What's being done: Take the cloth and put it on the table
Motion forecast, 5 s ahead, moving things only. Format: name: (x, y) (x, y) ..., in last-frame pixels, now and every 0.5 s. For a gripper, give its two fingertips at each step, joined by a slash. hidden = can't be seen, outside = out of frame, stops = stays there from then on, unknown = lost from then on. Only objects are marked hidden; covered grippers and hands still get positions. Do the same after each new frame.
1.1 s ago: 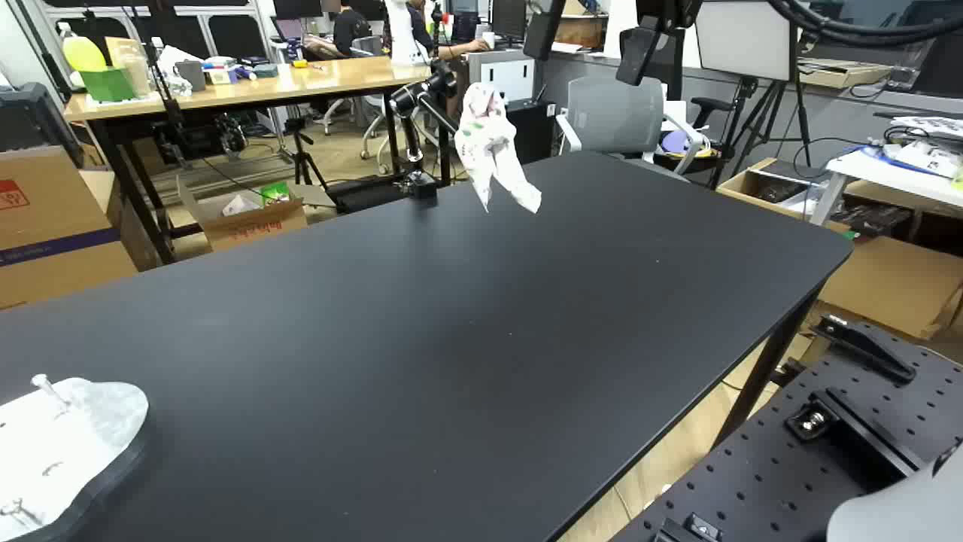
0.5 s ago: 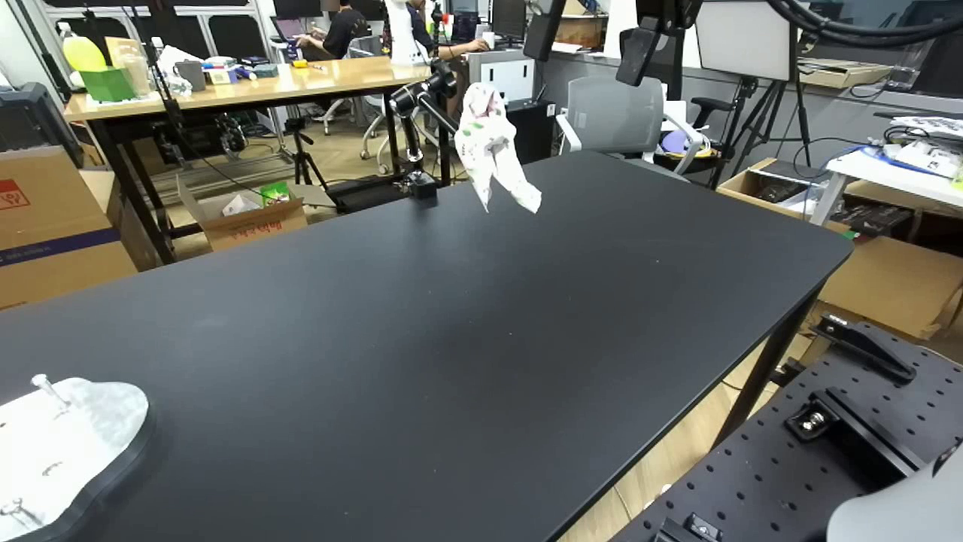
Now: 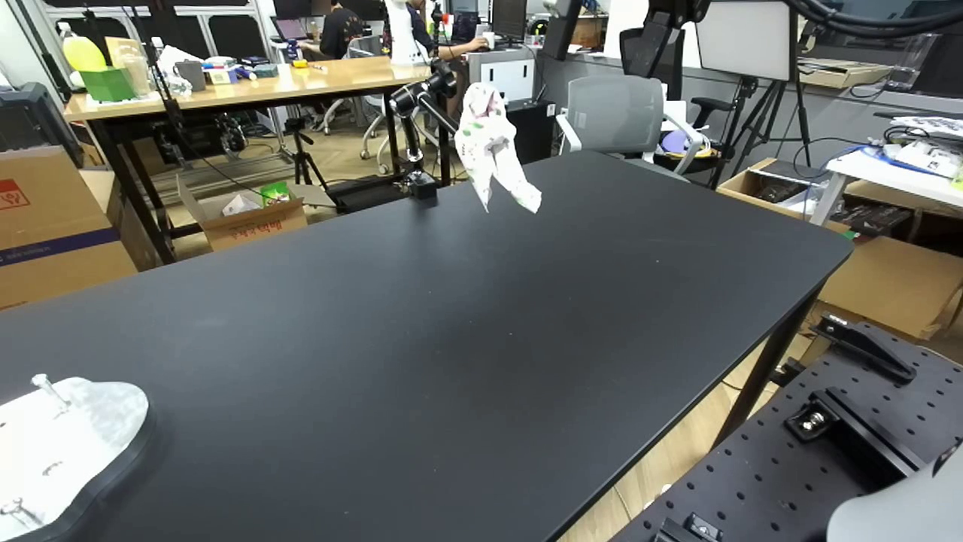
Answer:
white patterned cloth: (491, 146) (491, 146) (491, 146) (491, 146) (491, 146) (491, 146) (491, 149) (490, 154) (489, 162) (474, 192) (453, 229)
black robot gripper: (552, 57)/(641, 80) (594, 33)/(663, 41) (584, 18)/(644, 20) (555, 30)/(607, 24) (537, 47)/(588, 38) (498, 83)/(542, 72) (470, 105)/(502, 95) (477, 103)/(489, 97) (475, 110)/(484, 106) (460, 140)/(469, 137) (441, 179)/(449, 176)

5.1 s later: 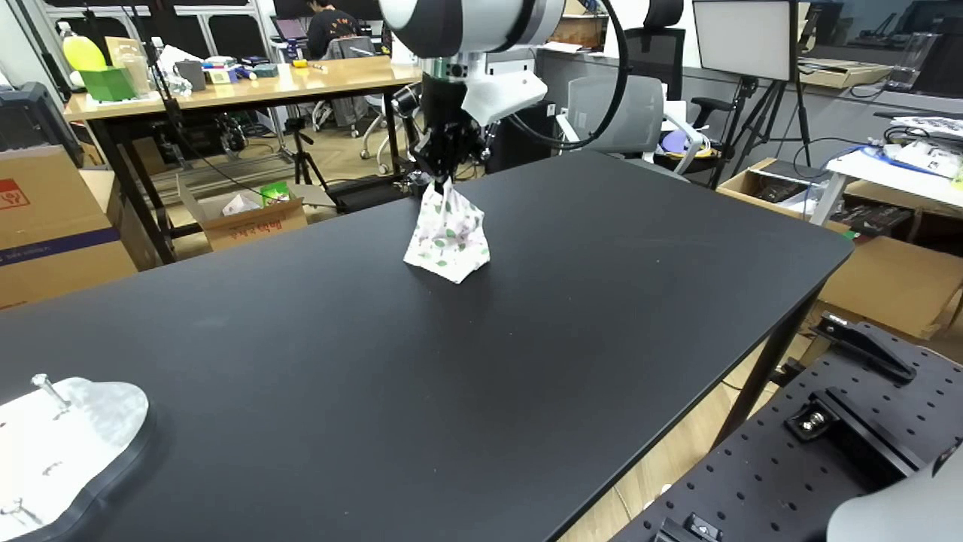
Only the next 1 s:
black robot gripper: (436, 190)/(444, 187) (418, 189)/(447, 183) (406, 188)/(445, 182)

